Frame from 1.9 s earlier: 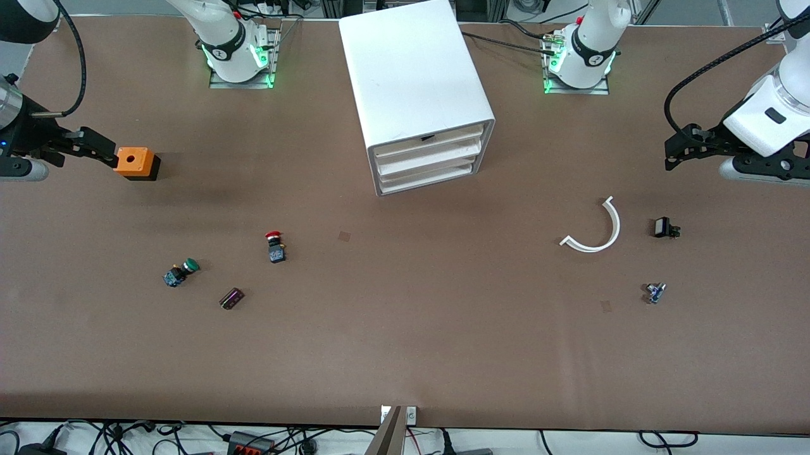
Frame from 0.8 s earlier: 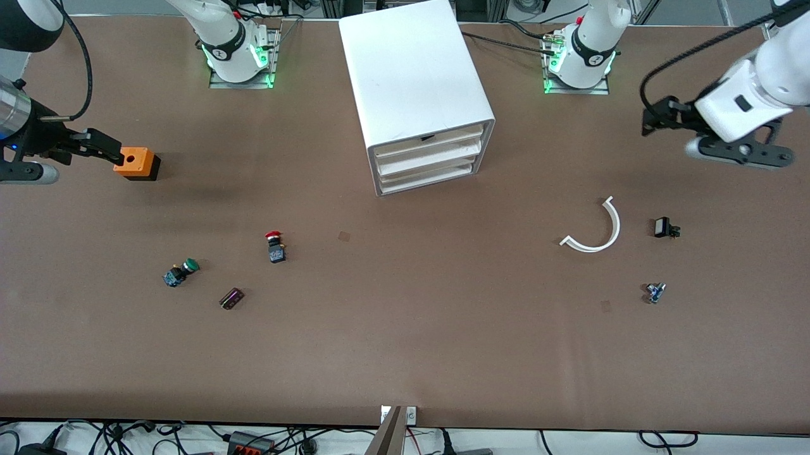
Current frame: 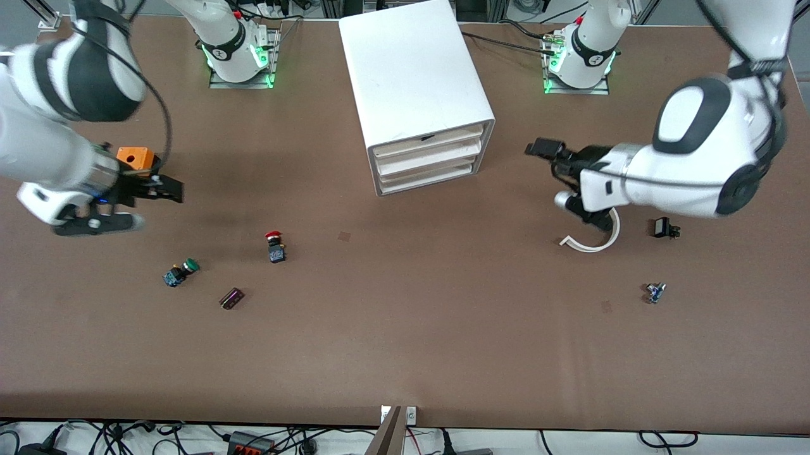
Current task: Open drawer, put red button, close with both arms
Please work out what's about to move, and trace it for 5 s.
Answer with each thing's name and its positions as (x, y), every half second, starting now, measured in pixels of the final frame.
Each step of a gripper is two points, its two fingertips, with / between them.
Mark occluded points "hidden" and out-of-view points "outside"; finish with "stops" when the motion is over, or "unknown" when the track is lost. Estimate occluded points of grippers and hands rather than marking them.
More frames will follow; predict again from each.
white drawer: (418, 101) (418, 101) (418, 101) (418, 101) (420, 116) (424, 132) (428, 150) stops
robot's left gripper: (527, 149)/(555, 168) (485, 177)/(495, 197) (453, 155)/(459, 171) (444, 147)/(447, 156) (443, 152)/(443, 154) (454, 185)/(454, 187) (457, 197)/(461, 209) (492, 185)/(508, 198) (560, 192)/(592, 208) (613, 222)/(652, 236) (609, 249)/(647, 261)
robot's right gripper: (134, 202)/(177, 198) (191, 229)/(228, 224) (231, 251)/(265, 245) (256, 258)/(289, 251) (258, 256)/(290, 247) (260, 256)/(289, 247) (267, 254)/(281, 250) (264, 276)/(279, 270) (312, 263)/(328, 255) (389, 221)/(406, 215) (423, 200)/(439, 194)

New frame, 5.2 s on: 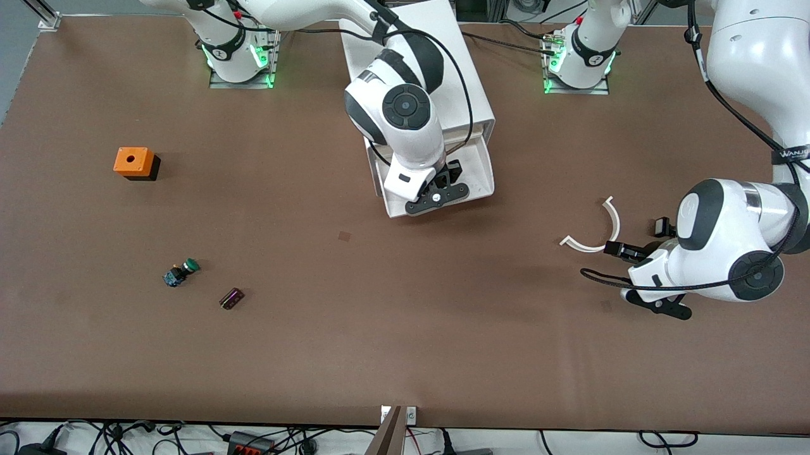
red push button: hidden hidden hidden (430, 183) (430, 183) (430, 183) (428, 175) (426, 164) (424, 155) hidden hidden
white drawer: (428, 150) (428, 150) (428, 150) (428, 150) (428, 150) (428, 150) (426, 142) (423, 130) (421, 117) (418, 101) (418, 101)
robot's left gripper: (609, 250)/(646, 261) (608, 250)/(645, 261) (607, 250)/(645, 261) (607, 250)/(644, 261) (569, 253)/(606, 257) (489, 250)/(525, 248) (440, 230)/(475, 226) (422, 204)/(456, 200) (419, 177)/(453, 174) (420, 166)/(453, 162) (444, 178)/(481, 172)
robot's right gripper: (425, 195)/(440, 190) (422, 188)/(437, 183) (421, 191)/(439, 184) (391, 214)/(432, 204) (254, 262)/(299, 257) (163, 267)/(209, 265) (127, 250)/(175, 249) (78, 229)/(127, 230) (38, 214)/(86, 214) (44, 209)/(93, 209) (54, 196)/(101, 196)

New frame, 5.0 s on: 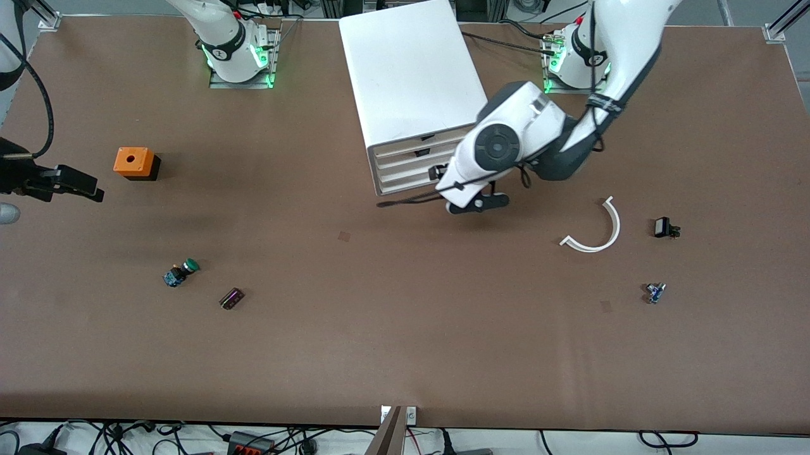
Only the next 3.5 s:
robot's left gripper: (440, 174)/(476, 169) (500, 211)/(539, 208) (555, 216)/(600, 217) (604, 216)/(651, 222) (642, 198)/(693, 207) (675, 166)/(726, 177) (678, 162)/(730, 167) (672, 160)/(723, 165)
robot's right gripper: (52, 197)/(100, 197) (66, 180)/(111, 180) stops

